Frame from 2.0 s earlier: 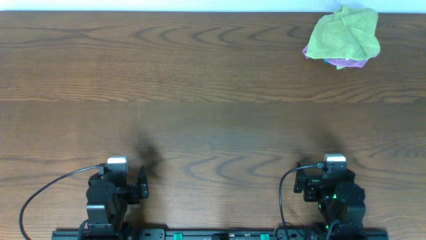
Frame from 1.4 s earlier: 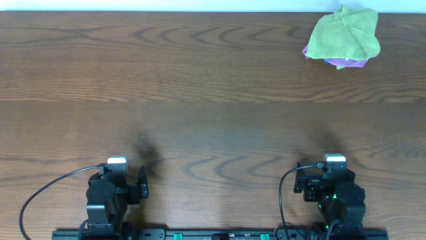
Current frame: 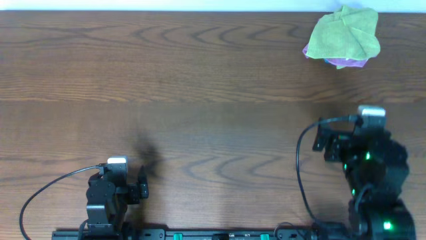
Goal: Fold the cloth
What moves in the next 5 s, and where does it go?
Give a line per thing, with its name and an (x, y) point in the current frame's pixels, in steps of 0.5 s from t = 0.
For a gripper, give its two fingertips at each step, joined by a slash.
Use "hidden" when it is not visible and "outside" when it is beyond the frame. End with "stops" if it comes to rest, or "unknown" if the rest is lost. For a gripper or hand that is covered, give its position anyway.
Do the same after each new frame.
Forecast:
green cloth: (344, 36) (344, 36) (344, 36) (344, 36) (344, 36) (344, 36) (344, 36) (343, 38) (336, 52) (321, 84) (286, 105)
robot's right gripper: (321, 115)/(363, 118) (324, 86)/(363, 94) (351, 49)/(386, 62) (352, 22)/(385, 34) (353, 22)/(386, 33) (348, 23)/(379, 34) (348, 29)/(371, 37) (359, 34)/(359, 34) (356, 40)/(356, 40) (345, 66)/(345, 66) (276, 87)/(276, 87)

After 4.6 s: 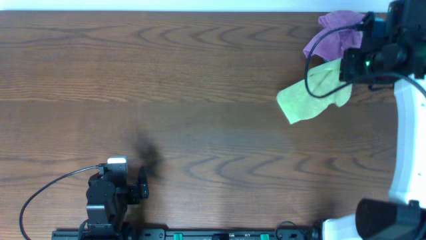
green cloth: (318, 91) (268, 101) (221, 84) (226, 78) (224, 85) (223, 88) stops
robot's left gripper: (110, 168)/(143, 168) (110, 168)/(143, 168) (110, 168)/(143, 168) (110, 168)/(143, 168) (110, 168)/(143, 168) (123, 164)/(153, 164) (121, 152)/(152, 148) (148, 128)/(172, 118) (175, 122)/(193, 110) (179, 117)/(195, 104) (179, 118)/(196, 104)
robot's right gripper: (340, 72)/(340, 72) (259, 85)/(259, 85) (229, 57)/(229, 57) (213, 54)/(214, 53) (230, 77)/(263, 64) (214, 102)/(241, 90) (227, 102)/(255, 100) (235, 108)/(257, 111) (235, 99)/(253, 101) (235, 101)/(252, 103) (241, 100)/(242, 100)

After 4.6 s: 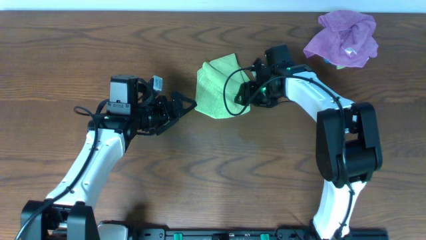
green cloth: (223, 88) (225, 91) (236, 96) (256, 103) (257, 103) (256, 103) (256, 103) (256, 103) (256, 103) (261, 100) (268, 96)
robot's left gripper: (179, 117)/(196, 104) (179, 118)/(196, 103) (187, 123)/(206, 109) (204, 121)/(222, 109) (204, 111)/(222, 98) (202, 114)/(218, 99) (184, 112)/(197, 96) (183, 112)/(197, 97) (183, 112)/(197, 97) (183, 113)/(198, 98) (183, 115)/(198, 101)
robot's right gripper: (236, 100)/(251, 102) (241, 102)/(241, 102) (264, 96)/(264, 96) (285, 102)/(288, 103) (270, 92)/(290, 91) (243, 95)/(260, 90) (233, 105)/(250, 100) (227, 103)/(246, 96) (232, 100)/(240, 96) (242, 73)/(242, 73) (282, 57)/(282, 57)

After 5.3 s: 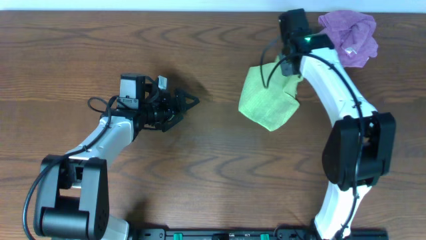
green cloth: (271, 93) (282, 98) (290, 103) (298, 109) (299, 111) (299, 112) (299, 112) (299, 112) (299, 112) (298, 112) (268, 114)
robot's left gripper: (183, 115)/(198, 101) (183, 115)/(198, 101) (184, 115)/(198, 100) (184, 113)/(198, 99) (184, 109)/(199, 96) (170, 103)/(181, 88) (163, 101)/(170, 86) (162, 106)/(171, 91) (157, 131)/(176, 115) (149, 121)/(173, 110) (147, 123)/(171, 112)
robot's right gripper: (305, 65)/(305, 65) (327, 83)/(327, 83) (338, 106)/(338, 106) (325, 102)/(342, 104) (282, 85)/(304, 86) (251, 104)/(272, 101) (256, 115)/(277, 112) (256, 119)/(276, 116) (255, 118)/(275, 115) (259, 118)/(268, 116) (234, 111)/(234, 111)

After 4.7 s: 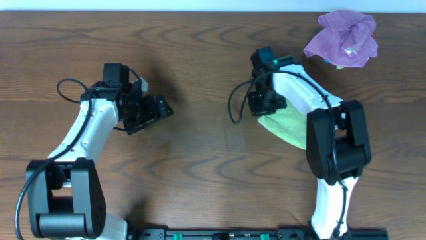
green cloth: (298, 112) (242, 115) (233, 116) (226, 117) (226, 117) (226, 117) (228, 117) (237, 120) (243, 121) stops
robot's left gripper: (149, 123)/(172, 112) (143, 123)/(167, 112) (140, 126)/(163, 114) (140, 126)/(163, 114) (143, 126)/(166, 114) (143, 128)/(167, 116) (144, 129)/(167, 117) (151, 129)/(173, 116) (181, 128)/(202, 117) (198, 132)/(215, 119) (199, 140)/(216, 126)
robot's right gripper: (260, 114)/(260, 114) (201, 118)/(201, 118) (189, 127)/(204, 121) (210, 121)/(231, 114) (228, 140)/(248, 133) (237, 149)/(253, 144) (259, 140)/(259, 140) (283, 144)/(283, 144) stops

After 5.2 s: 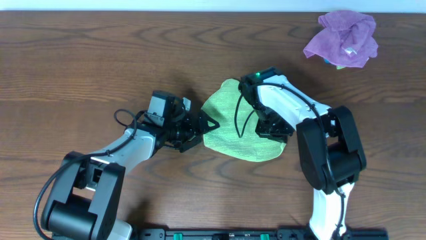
green cloth: (243, 121) (243, 121) (244, 121) (245, 121) (242, 119) (240, 117) (241, 116) (233, 95) (232, 76) (230, 58) (230, 47)
robot's left gripper: (202, 139)/(219, 126) (204, 138)/(223, 125) (218, 136)/(230, 126) (221, 127)/(221, 127) (215, 126)/(215, 125) (201, 116)/(201, 115) (201, 120)/(201, 120) (197, 69)/(197, 69) (193, 37)/(193, 36) (190, 21)/(190, 21) (190, 58)/(191, 58)
robot's right gripper: (286, 142)/(286, 142) (286, 142)/(286, 142) (285, 142)/(285, 142) (284, 143)/(284, 143) (283, 145)/(283, 145) (285, 140)/(286, 140) (288, 143)/(288, 143) (276, 83)/(276, 83) (284, 37)/(284, 37) (285, 26)/(285, 26) (284, 58)/(284, 58)

